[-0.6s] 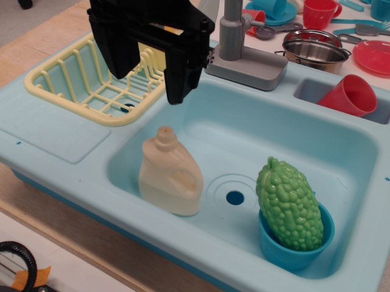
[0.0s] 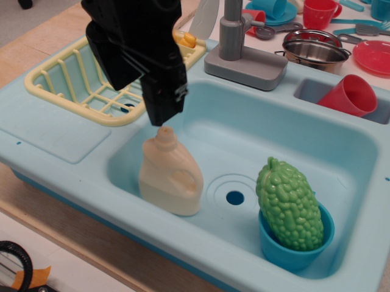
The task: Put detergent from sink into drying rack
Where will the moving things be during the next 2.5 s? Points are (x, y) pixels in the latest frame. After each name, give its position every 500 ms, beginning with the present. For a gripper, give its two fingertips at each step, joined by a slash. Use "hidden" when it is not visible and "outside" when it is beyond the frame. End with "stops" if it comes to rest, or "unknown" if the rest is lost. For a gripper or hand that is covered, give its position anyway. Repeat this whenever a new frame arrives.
cream detergent bottle: (171, 175) (171, 175) (171, 175) (179, 162) (167, 97) (128, 32)
black robot gripper: (127, 83)/(166, 119) (138, 92)/(144, 140) (164, 127)/(165, 169) (173, 156)/(175, 174) (163, 90)/(164, 106) (125, 23)/(125, 38)

